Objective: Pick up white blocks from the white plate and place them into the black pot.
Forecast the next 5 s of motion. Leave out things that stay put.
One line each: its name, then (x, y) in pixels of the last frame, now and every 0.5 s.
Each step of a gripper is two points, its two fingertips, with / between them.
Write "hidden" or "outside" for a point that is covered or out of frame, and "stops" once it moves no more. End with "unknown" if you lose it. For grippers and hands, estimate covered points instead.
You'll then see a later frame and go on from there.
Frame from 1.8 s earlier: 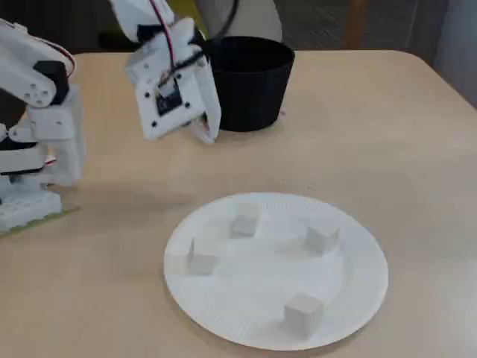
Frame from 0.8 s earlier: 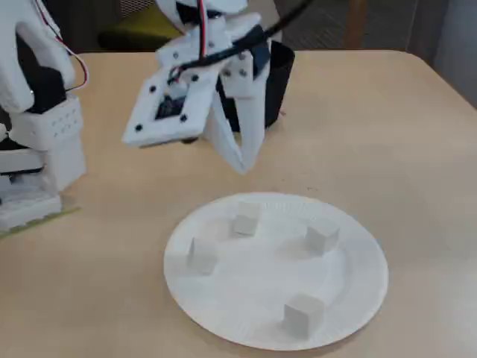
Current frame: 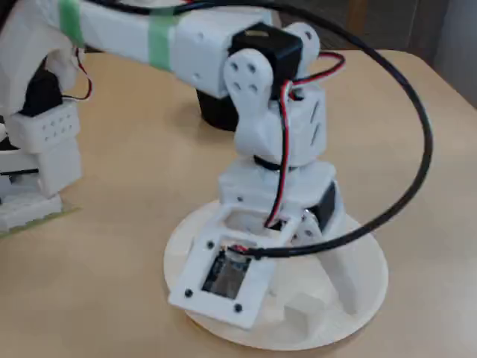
white block: (304, 315) (304, 315) (346, 214) (399, 87) hidden hidden hidden hidden hidden hidden hidden
gripper: (278, 289)/(349, 308) (263, 303)/(330, 330) (293, 322)/(313, 329) (399, 119)/(422, 107) (251, 26)/(259, 14) (242, 48)/(254, 25) (249, 78)/(249, 78) (178, 199)/(178, 199) (185, 222)/(185, 222) (176, 231)/(229, 235) (165, 233)/(227, 240)

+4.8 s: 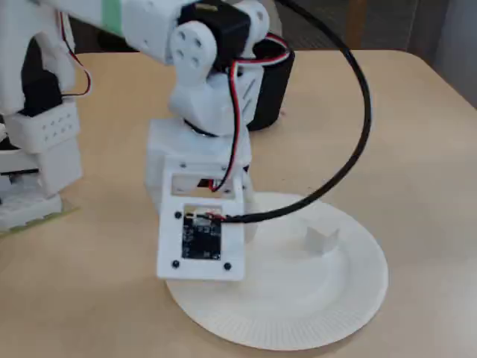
white block: hidden hidden hidden hidden (262, 25) (262, 70) hidden hidden hidden hidden hidden
gripper: (167, 231)/(230, 238) (159, 239)/(211, 247) (201, 240)/(220, 242) outside (250, 44)/(257, 33) (247, 49)/(265, 22) (252, 78)/(252, 78) (276, 150)/(276, 150) (290, 198)/(319, 173) (294, 224)/(321, 201) (306, 237)/(330, 216)

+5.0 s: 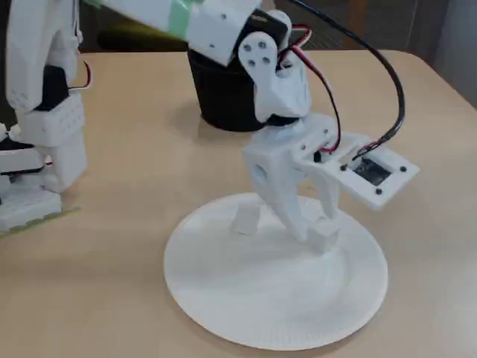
white block: (323, 236) (327, 154) (332, 72) (323, 11) (262, 30) hidden hidden hidden hidden hidden hidden
white block: (247, 219) (247, 219) (247, 219) (247, 219) (247, 219) (247, 219) (247, 219) (247, 219) (247, 219) (268, 209) (294, 195)
gripper: (306, 237)/(330, 216) (317, 250)/(331, 237) (332, 229)/(345, 219) (307, 10)/outside (236, 49)/(243, 39) (239, 52)/(258, 23) (260, 85)/(260, 85) (244, 169)/(244, 169) (223, 207)/(279, 206) (223, 226)/(262, 228) (275, 213)/(292, 209)

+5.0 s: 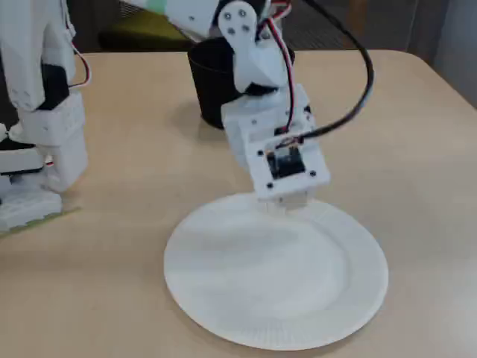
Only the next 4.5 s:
white block: (294, 195) hidden (237, 22) (233, 31) hidden hidden hidden hidden hidden hidden
gripper: (275, 213)/(292, 209) (340, 10)/outside (240, 36)/(244, 24) (234, 46)/(246, 7) (253, 14)/(254, 12) (243, 23)/(243, 23) (215, 138)/(215, 138) (208, 157)/(208, 157) stops

